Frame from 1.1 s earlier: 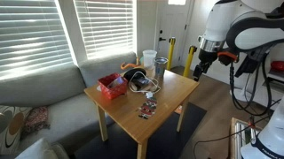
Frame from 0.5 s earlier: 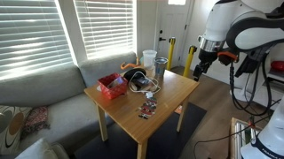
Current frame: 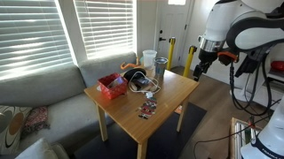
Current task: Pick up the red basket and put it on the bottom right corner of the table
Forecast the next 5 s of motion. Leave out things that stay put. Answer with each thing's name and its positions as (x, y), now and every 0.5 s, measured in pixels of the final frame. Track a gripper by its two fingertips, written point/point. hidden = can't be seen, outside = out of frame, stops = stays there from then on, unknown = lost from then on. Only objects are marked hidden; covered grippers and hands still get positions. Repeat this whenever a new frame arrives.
gripper: (204, 72)/(196, 80) (189, 64)/(182, 71) (165, 61)/(157, 66) (144, 65)/(132, 69) (140, 66)/(128, 70) (133, 72)/(126, 78) (129, 82)/(129, 91) (121, 77)/(125, 88) (114, 77)/(119, 88) (115, 83)/(119, 92) (116, 88)/(118, 91)

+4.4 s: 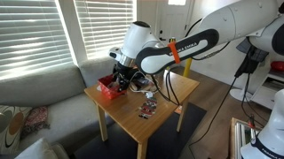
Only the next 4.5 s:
red woven basket: (113, 86) (114, 86) (115, 85) (123, 76) (146, 66) (172, 68) (189, 73) (190, 75) (187, 77) (185, 78)
gripper: (114, 81)/(119, 91) (116, 88)/(118, 92) (116, 89)/(117, 89) (120, 79)/(120, 79) (142, 65)/(142, 66) (167, 66)/(167, 67) (182, 72)/(182, 72) (185, 74)/(184, 74) (178, 77)/(178, 77) (176, 72)/(172, 77)

